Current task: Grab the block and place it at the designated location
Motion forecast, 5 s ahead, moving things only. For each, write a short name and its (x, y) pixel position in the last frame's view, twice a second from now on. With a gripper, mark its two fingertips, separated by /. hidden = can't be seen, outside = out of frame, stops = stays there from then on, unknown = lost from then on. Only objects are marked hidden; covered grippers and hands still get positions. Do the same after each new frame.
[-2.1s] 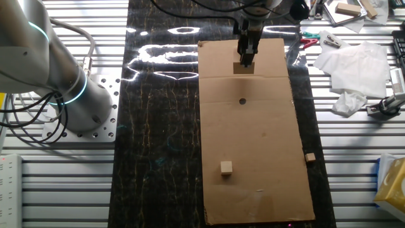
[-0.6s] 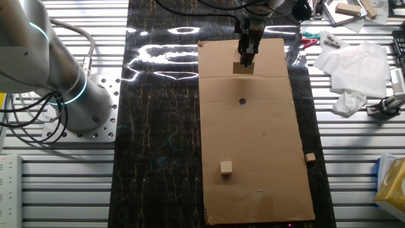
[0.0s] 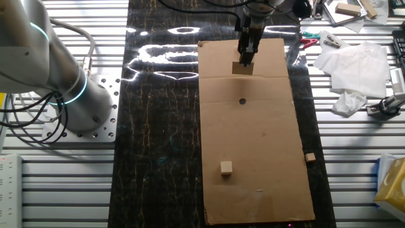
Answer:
large wooden block: (243, 60) (243, 60) (243, 60) (243, 61) (242, 64) (243, 67) (243, 70) (243, 75) (244, 79) (245, 84) (247, 89)
gripper: (244, 50)/(243, 66) (243, 49)/(242, 65) (242, 49)/(242, 65) (241, 50)/(243, 66) (240, 54)/(243, 70) (241, 56)/(244, 72) (240, 60)/(244, 76) (241, 65)/(244, 82) (243, 72)/(247, 89) (244, 77)/(249, 94) (244, 78)/(249, 95)

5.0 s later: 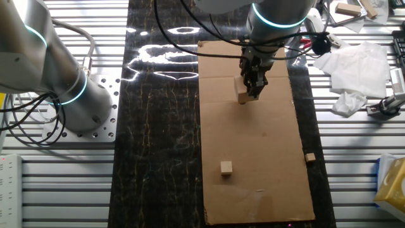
large wooden block: (247, 89) (247, 90) (246, 91) (246, 93) (246, 95) (247, 96) stops
gripper: (244, 78)/(248, 95) (244, 79)/(249, 96) (244, 80)/(249, 97) (243, 82)/(248, 99) (243, 84)/(249, 101) (244, 85)/(250, 102) stops

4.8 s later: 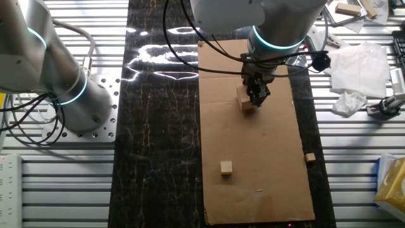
gripper: (246, 87)/(251, 103) (246, 87)/(251, 103) (246, 87)/(251, 104) (246, 87)/(251, 104) (246, 87)/(251, 104) (245, 88)/(251, 104) (245, 88)/(251, 104) (245, 87)/(251, 104) (245, 86)/(252, 105) (246, 81)/(254, 104) (246, 76)/(253, 99)

